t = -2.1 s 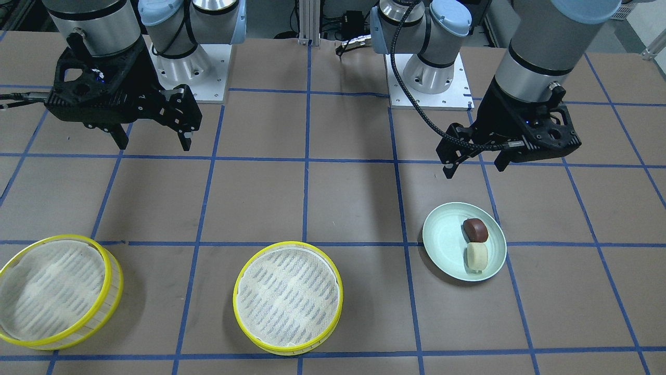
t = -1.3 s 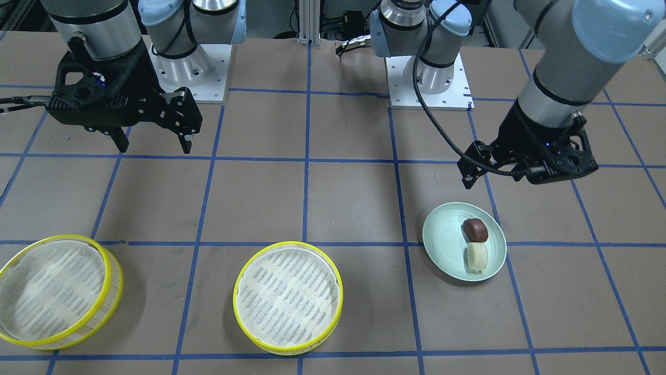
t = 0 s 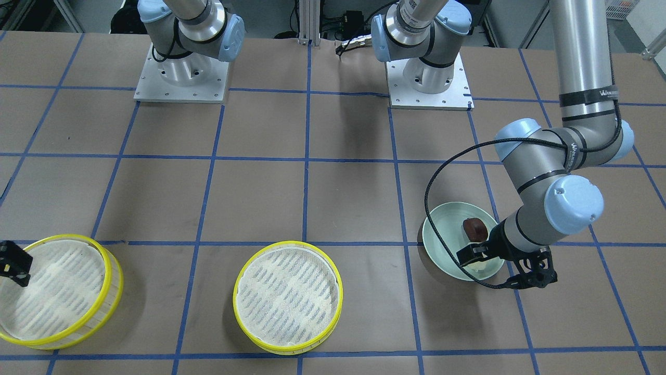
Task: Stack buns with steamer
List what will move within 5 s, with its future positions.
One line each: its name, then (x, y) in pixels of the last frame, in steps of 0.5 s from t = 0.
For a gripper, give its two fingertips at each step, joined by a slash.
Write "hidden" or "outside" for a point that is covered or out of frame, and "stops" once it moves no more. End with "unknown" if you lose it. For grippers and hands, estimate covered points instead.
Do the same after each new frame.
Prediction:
white bun: (477, 257) (477, 258) (450, 268) (404, 283) (348, 288) (326, 285) (317, 283) (317, 283) hidden hidden hidden
yellow-rimmed steamer tray: (56, 292) (56, 292) (55, 291) (54, 290) (56, 286) (66, 281) (78, 277) (109, 274) (202, 275) (278, 278) (295, 289)
robot's left gripper: (496, 256)/(462, 263) (484, 260)/(466, 262) (481, 266)/(477, 267) (431, 289)/(429, 291) (344, 290)/(341, 292) (323, 286)/(313, 291) (330, 278)/(300, 290) (356, 272)/(320, 284) (460, 256)/(422, 266) (496, 237)/(462, 246) (502, 230)/(470, 240)
robot's right gripper: (21, 287)/outside (12, 294)/outside (11, 294)/outside (2, 295)/outside outside (7, 284)/(2, 284) (25, 278)/(20, 279) (68, 275)/(63, 276) (157, 272)/(153, 272) (226, 265)/(221, 264) (242, 277)/(238, 276)

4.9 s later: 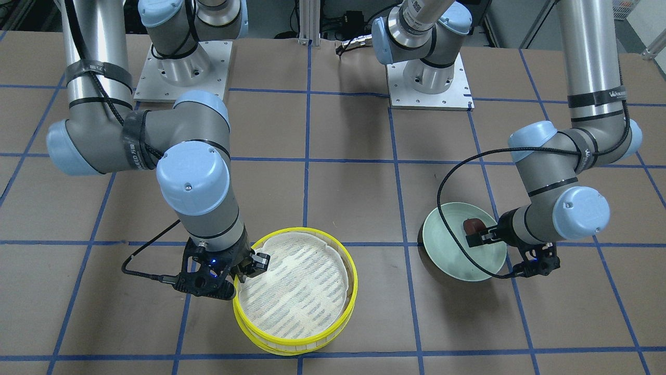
brown bun: (476, 230) (474, 231) (473, 234) (470, 241) (467, 248) (447, 242) (424, 239) (373, 260) (348, 277) (325, 294) (315, 299)
yellow-rimmed steamer tray: (296, 289) (291, 289) (288, 289) (287, 289) stops
robot's left gripper: (503, 230)/(471, 240) (492, 233)/(463, 244) (479, 240)/(470, 244) (483, 250)/(480, 252) (475, 259)/(473, 260) (459, 255)/(457, 256) (436, 252)/(434, 253) (384, 270)/(383, 272) (334, 284)/(332, 285) (324, 274)/(307, 291) (376, 270)/(346, 288)
robot's right gripper: (242, 276)/(238, 275) (238, 279)/(234, 278) (237, 279)/(233, 278) (237, 278)/(233, 278) (236, 276)/(232, 275) (231, 275)/(227, 274) (230, 273)/(227, 273) (231, 272)/(228, 272) (234, 273)/(225, 271) (222, 250)/(177, 246) (193, 195)/(139, 201)

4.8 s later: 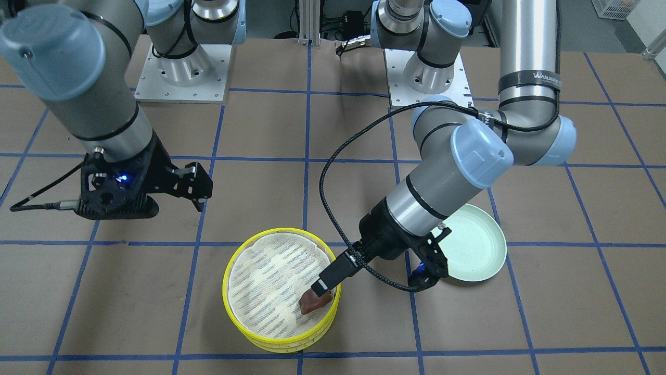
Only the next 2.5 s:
robot's left gripper: (342, 270)/(316, 291) (440, 257)/(403, 270) (489, 220)/(445, 229) (492, 186)/(447, 194) (487, 176)/(443, 184) (485, 174)/(442, 182)
robot's right gripper: (202, 209)/(150, 211) (189, 187)/(132, 195) (186, 178)/(129, 184) (186, 177)/(128, 183) (182, 176)/(124, 182) (179, 176)/(120, 181)

